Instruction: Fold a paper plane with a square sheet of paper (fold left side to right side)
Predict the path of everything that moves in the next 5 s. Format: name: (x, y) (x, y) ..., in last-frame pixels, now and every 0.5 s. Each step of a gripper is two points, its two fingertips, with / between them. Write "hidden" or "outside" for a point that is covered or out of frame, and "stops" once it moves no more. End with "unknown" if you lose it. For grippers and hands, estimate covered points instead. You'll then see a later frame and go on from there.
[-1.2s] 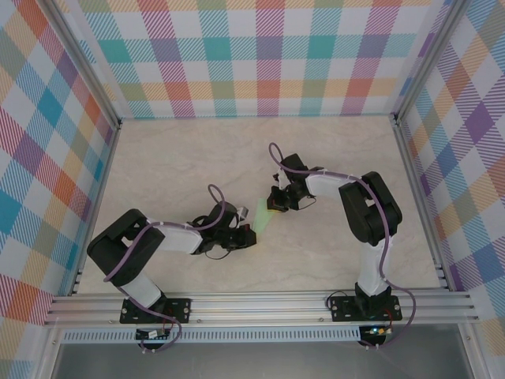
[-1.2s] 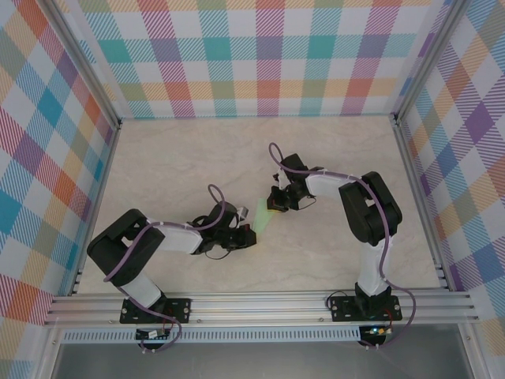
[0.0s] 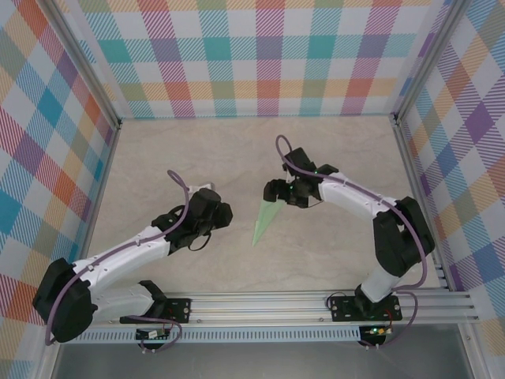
green paper plane: (266, 216) (267, 219) (268, 221) (269, 223) (269, 223) (269, 223) (269, 223) (267, 224) (266, 224) (268, 215) (278, 179)
robot's left gripper: (220, 212)/(228, 210) (209, 211)/(218, 208) (204, 211)/(213, 207) (200, 210)/(215, 205) (198, 211)/(214, 206) (197, 211)/(213, 206) (197, 212)/(213, 207) (196, 214)/(212, 209) (196, 214)/(212, 209) (193, 214)/(211, 209) (193, 217)/(214, 213)
robot's right gripper: (268, 197)/(288, 201) (268, 220)/(268, 220) (267, 221)/(267, 221) (278, 217)/(292, 217) (270, 236)/(282, 234) (266, 234)/(277, 232) (263, 235)/(272, 234) (260, 237)/(270, 235) (264, 237)/(271, 236) (270, 231)/(270, 231) (277, 185)/(278, 185)

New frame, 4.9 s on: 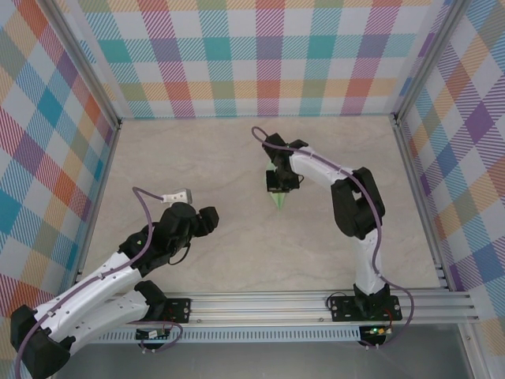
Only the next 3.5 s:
robot's left gripper: (193, 216)/(212, 211) (192, 220)/(214, 215) (191, 220)/(214, 215) (186, 222)/(211, 216) (156, 204)/(185, 193) (145, 200)/(175, 196) (156, 197)/(184, 195) (161, 188)/(187, 186)
robot's right gripper: (277, 192)/(277, 192) (277, 187)/(279, 187) (275, 188)/(280, 188) (272, 184)/(282, 182) (303, 173)/(333, 171) (341, 200)/(370, 204) (329, 186)/(356, 185) (333, 184)/(358, 183)

